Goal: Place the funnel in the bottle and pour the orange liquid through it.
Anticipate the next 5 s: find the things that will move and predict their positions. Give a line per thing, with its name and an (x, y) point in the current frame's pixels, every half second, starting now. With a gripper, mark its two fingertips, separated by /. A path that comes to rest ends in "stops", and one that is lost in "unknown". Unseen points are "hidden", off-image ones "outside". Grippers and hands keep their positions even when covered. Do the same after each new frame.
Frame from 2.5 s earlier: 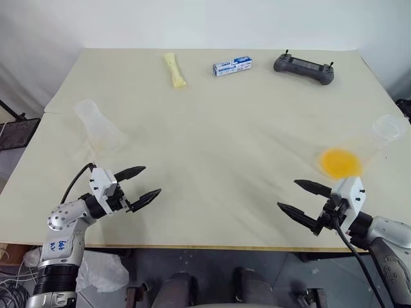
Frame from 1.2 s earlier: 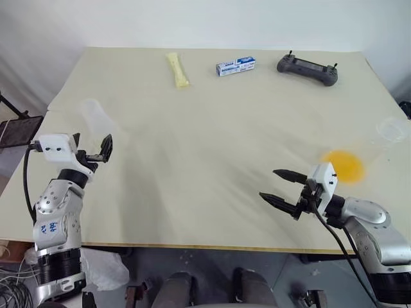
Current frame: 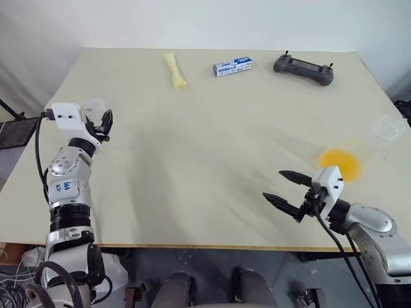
translucent conical flask: (105, 126) (147, 116) (216, 135) (222, 152) stops
clear plastic funnel: hidden hidden (87, 149) (87, 149) (87, 149) (87, 149) (87, 149) (87, 149) (89, 149) (99, 143) (118, 128)
left gripper: (85, 113)/(110, 109) (137, 95)/(160, 98) (215, 116)/(232, 130) (222, 124)/(237, 146) (218, 127)/(231, 148) (164, 133)/(179, 151) (86, 166)/(114, 170) (76, 156)/(105, 154) (83, 146)/(106, 145) (93, 143)/(101, 143) (112, 130)/(116, 131)
right gripper: (263, 193)/(279, 171) (266, 191)/(283, 169) (275, 194)/(295, 171) (275, 194)/(297, 173) (275, 194)/(297, 173) (277, 194)/(297, 170) (270, 187)/(284, 164) (267, 189)/(281, 164) (269, 191)/(284, 167) stops

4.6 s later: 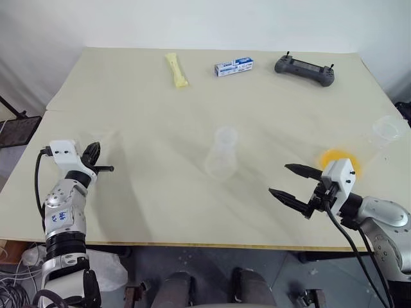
clear plastic funnel: (101, 141) (123, 123) (156, 104) (198, 104) (212, 114) (219, 119) (223, 124) (224, 128) (225, 132) stops
left gripper: (96, 142)/(100, 142) (118, 126)/(121, 127) (149, 107)/(152, 109) (185, 102)/(187, 105) (198, 108)/(198, 112) (207, 113)/(207, 116) (212, 116)/(211, 119) (219, 110)/(212, 127) (217, 101)/(207, 136) (185, 115)/(190, 146) (186, 152)/(192, 178)
right gripper: (269, 189)/(284, 166) (269, 188)/(285, 165) (270, 187)/(286, 164) (271, 188)/(290, 166) (270, 191)/(291, 170) (269, 188)/(291, 167) (267, 181)/(289, 156) (265, 175)/(288, 149) (269, 176)/(292, 150) (297, 181)/(328, 163) (336, 168)/(376, 164)

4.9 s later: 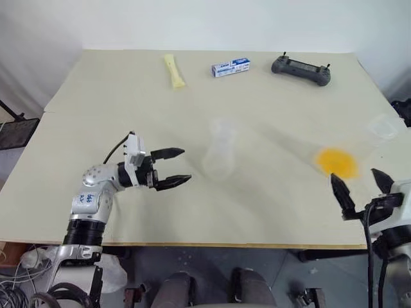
clear plastic bottle: (360, 149) (360, 149) (360, 149) (360, 149) (346, 130) (300, 115) (279, 88) (273, 76) (268, 76) (269, 73) (269, 70)
left gripper: (185, 151)/(191, 176) (190, 155)/(196, 182) (194, 156)/(201, 184) (193, 155)/(201, 183) (192, 150)/(200, 177) (189, 142)/(196, 169) (189, 143)/(194, 169) (190, 143)/(194, 169) (191, 142)/(196, 168) stops
right gripper: (332, 173)/(372, 169) (354, 147)/(393, 146) (359, 135)/(395, 136) (357, 125)/(390, 129) (336, 105)/(371, 110) (278, 102)/(307, 87) (248, 76)/(252, 99) (234, 71)/(236, 105) (226, 81)/(232, 112) stops

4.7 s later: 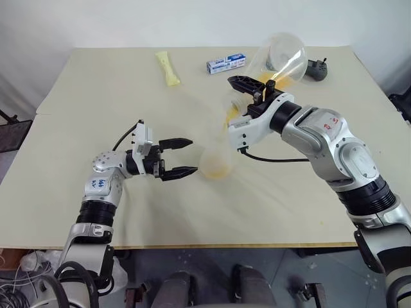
clear plastic bottle: (272, 71) (267, 70) (265, 69) (264, 69) (264, 68) (264, 67) (262, 64) (261, 58) (261, 56) (262, 58) (275, 79)
left gripper: (193, 142)/(198, 168) (192, 139)/(197, 166) (191, 136)/(196, 164) (191, 136)/(196, 164) (191, 136)/(197, 164) (191, 135)/(197, 162) (192, 134)/(198, 161) (193, 133)/(198, 161) (193, 133)/(198, 161) (192, 134)/(198, 161) (188, 135)/(194, 160)
right gripper: (227, 79)/(234, 110) (224, 80)/(233, 111) (223, 81)/(231, 113) (222, 83)/(231, 114) (222, 84)/(232, 114) (221, 84)/(232, 114) (219, 83)/(231, 112) (217, 79)/(229, 107) (217, 78)/(230, 106) (219, 79)/(232, 108) (242, 86)/(260, 106)

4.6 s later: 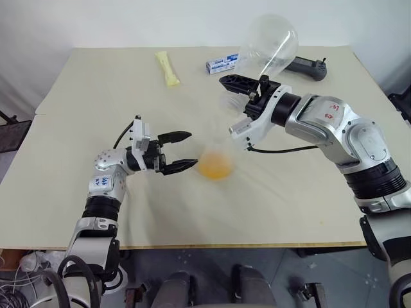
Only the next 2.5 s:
clear plastic bottle: (262, 59) (278, 84) (294, 109) (306, 129) (310, 130) (317, 132)
left gripper: (192, 134)/(198, 160) (187, 136)/(193, 160) (181, 137)/(189, 160) (177, 141)/(185, 162) (179, 141)/(185, 164) (177, 144)/(180, 169)
right gripper: (219, 80)/(232, 108) (248, 88)/(266, 106) (276, 96)/(301, 104) (296, 105)/(334, 101) (295, 105)/(328, 88) (286, 153)/(305, 123)

